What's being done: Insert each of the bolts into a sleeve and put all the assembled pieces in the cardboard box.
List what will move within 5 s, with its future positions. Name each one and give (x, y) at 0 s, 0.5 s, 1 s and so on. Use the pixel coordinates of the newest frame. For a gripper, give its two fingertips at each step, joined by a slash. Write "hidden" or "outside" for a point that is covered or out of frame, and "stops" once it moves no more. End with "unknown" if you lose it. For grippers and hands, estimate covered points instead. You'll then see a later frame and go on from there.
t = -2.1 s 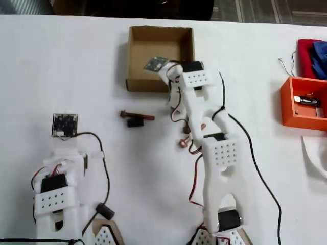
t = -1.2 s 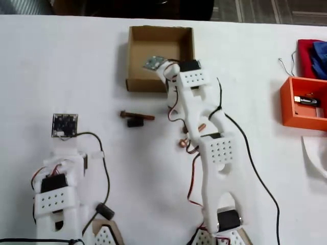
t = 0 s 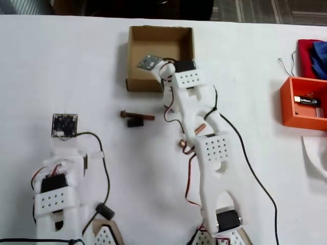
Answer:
copper bolt: (137, 116) (137, 116) (137, 116) (137, 116) (137, 116) (137, 116) (138, 115) (139, 112) (139, 110) (141, 106) (144, 101)
left gripper: (71, 173)/(77, 173) (69, 170)/(76, 170) (68, 167)/(75, 167) (77, 155)/(85, 156) (94, 137)/(102, 139) (111, 119)/(120, 122) (118, 113)/(128, 117) (119, 111)/(130, 114) (125, 107)/(135, 109) (130, 104)/(140, 105) (132, 100)/(141, 102)
right gripper: (171, 111)/(179, 107) (189, 109)/(197, 105) (206, 107)/(215, 103) (214, 107)/(222, 104) (214, 108)/(223, 105) stops

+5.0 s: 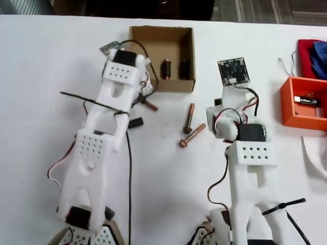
copper bolt: (144, 101) (143, 103) (141, 105) (139, 105) hidden hidden (84, 128) (84, 127) hidden (90, 98) hidden
black sleeve: (219, 104) (219, 104) (218, 105) (218, 107) (218, 107) (218, 107) (218, 107) (218, 107) (218, 107) (218, 107) (213, 111)
left gripper: (132, 100)/(141, 102) (133, 103)/(141, 105) (134, 104)/(141, 107) (125, 103)/(131, 106) (101, 104)/(107, 105) (81, 109)/(88, 109) (80, 127)/(87, 127) (80, 126)/(88, 126) (84, 121)/(91, 121) (86, 102)/(93, 102) (80, 100)/(87, 101)
right gripper: (215, 109)/(224, 107) (215, 109)/(224, 107) (215, 110)/(223, 108) (214, 111)/(223, 109) (214, 111)/(223, 109) (214, 111)/(223, 109) (214, 111)/(223, 109) (214, 111)/(223, 109) (214, 111)/(223, 109) (214, 111)/(223, 109) (209, 114)/(218, 112)

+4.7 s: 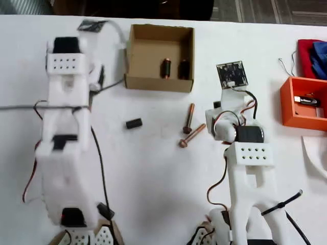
copper bolt: (90, 98) hidden (80, 84) (110, 76) (139, 73) (156, 78) (167, 81) (170, 82) (172, 84) (174, 85) (175, 89)
black sleeve: (218, 107) (210, 113) (206, 102) (188, 100) (175, 101) (175, 101) (175, 101) hidden hidden hidden hidden
left gripper: (87, 94)/(94, 94) (76, 105)/(83, 105) (75, 87)/(84, 86) (101, 74)/(113, 73) (128, 68)/(141, 69) (147, 72)/(159, 74) (159, 76)/(171, 79) (162, 78)/(174, 82) (165, 81)/(177, 85) (168, 85)/(179, 89) (169, 90)/(178, 95)
right gripper: (214, 111)/(223, 109) (205, 117)/(215, 114) (199, 103)/(211, 100) (181, 101)/(193, 97) (169, 102)/(180, 97) stops

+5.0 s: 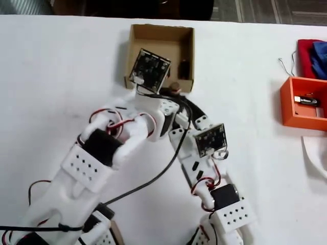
copper bolt: (175, 89) (181, 91) (187, 93) (194, 85) (197, 58) hidden hidden hidden hidden hidden hidden
black sleeve: hidden hidden hidden (193, 90) (196, 63) hidden hidden hidden hidden hidden hidden
left gripper: (169, 90)/(178, 95) (150, 76)/(160, 80) (131, 61)/(142, 65) (82, 65)/(88, 66) (44, 118)/(51, 117) (56, 148)/(63, 147) (61, 159)/(68, 158) stops
right gripper: (170, 102)/(181, 96) (175, 100)/(187, 96) (181, 98)/(192, 95) (187, 89)/(199, 87) (186, 62)/(196, 60) (180, 61)/(188, 60) (177, 66)/(186, 64) (176, 69)/(185, 68) (174, 71)/(183, 69) stops

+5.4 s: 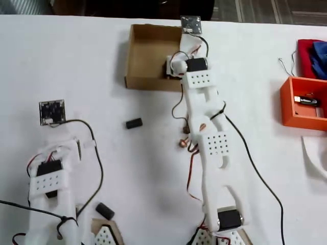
right gripper: (171, 73)/(180, 71) (171, 73)/(180, 71) (166, 73)/(180, 71) (170, 70)/(184, 68) (184, 86)/(197, 83) (198, 102)/(210, 98) (184, 129)/(194, 123) (148, 160)/(155, 152) (125, 186)/(131, 177) (114, 203)/(118, 194) (107, 209)/(110, 200)

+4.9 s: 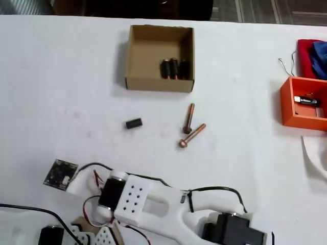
right gripper: (108, 213)/(111, 203) (104, 195)/(109, 186) (157, 175)/(165, 167) (143, 184)/(150, 176) (129, 192)/(135, 184) (121, 190)/(127, 181) (101, 201)/(106, 192) (97, 215)/(101, 205) (97, 219)/(101, 209) (92, 194)/(96, 184) (109, 155)/(116, 146)

